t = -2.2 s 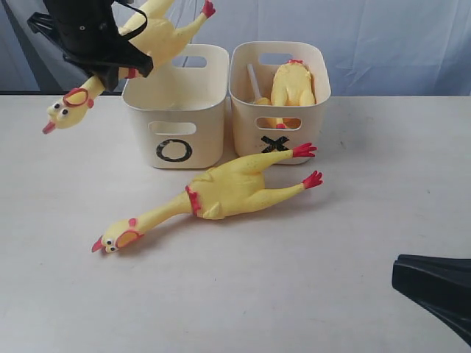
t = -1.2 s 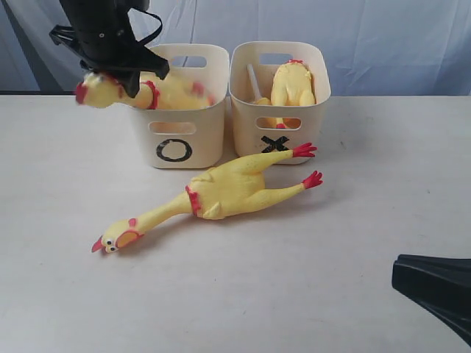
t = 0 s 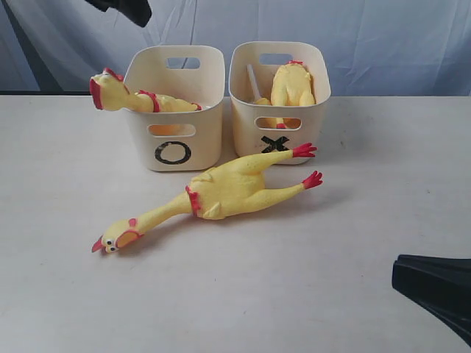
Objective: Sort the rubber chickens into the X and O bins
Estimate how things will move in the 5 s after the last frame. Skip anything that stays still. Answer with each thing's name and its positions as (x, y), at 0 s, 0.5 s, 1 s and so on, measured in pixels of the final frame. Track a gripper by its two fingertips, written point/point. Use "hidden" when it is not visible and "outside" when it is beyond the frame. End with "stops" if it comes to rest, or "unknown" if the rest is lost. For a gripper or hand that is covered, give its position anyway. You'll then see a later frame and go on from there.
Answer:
yellow rubber chicken: (219, 195) (219, 195) (219, 195) (219, 195) (219, 195) (219, 195) (219, 195) (219, 195) (219, 194) (224, 191) (222, 149)
robot's left gripper: (108, 6)/(146, 21) (56, 50)/(95, 70) (93, 162)/(119, 197) (141, 197)/(159, 234) (158, 213)/(170, 249) (157, 203)/(170, 238) (144, 206)/(161, 236) (147, 214)/(158, 236) (153, 221)/(160, 234) (140, 237)/(148, 248) (158, 228)/(170, 237)

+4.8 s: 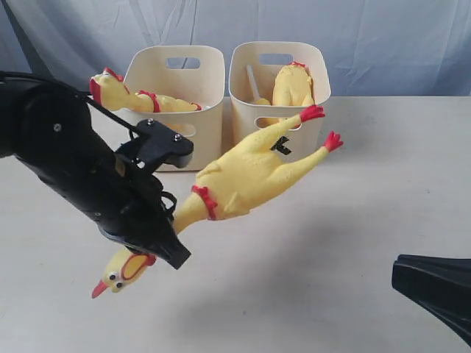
yellow rubber chicken: (227, 189) (212, 69) (225, 46) (221, 48) (216, 50) (211, 51) (210, 62) (208, 73) (209, 86) (208, 90) (206, 90)
robot's left gripper: (161, 240)/(171, 249) (157, 139)/(172, 144) (225, 85)/(236, 75) (242, 47)/(248, 32) (239, 45)/(241, 30) (245, 60)/(247, 46) (235, 81)/(239, 68) (231, 85)/(235, 71) (223, 89)/(232, 60) (213, 88)/(226, 47) (203, 20)/outside

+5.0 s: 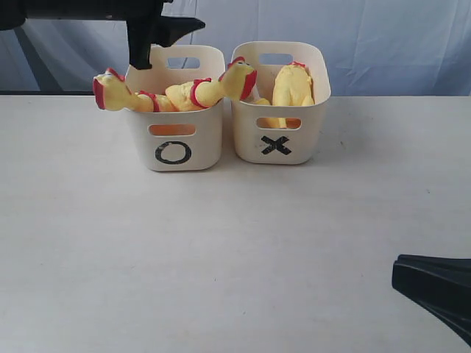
robot's left gripper: (203, 20)/outside outside outside outside stops
robot's right gripper: (391, 270)/(391, 270) (391, 270)/(391, 270) (391, 270)/(391, 270) (391, 270)/(391, 270) (391, 270)/(391, 270) (391, 270)/(391, 270) (391, 270)/(391, 270) (439, 242)/(439, 242) outside outside outside

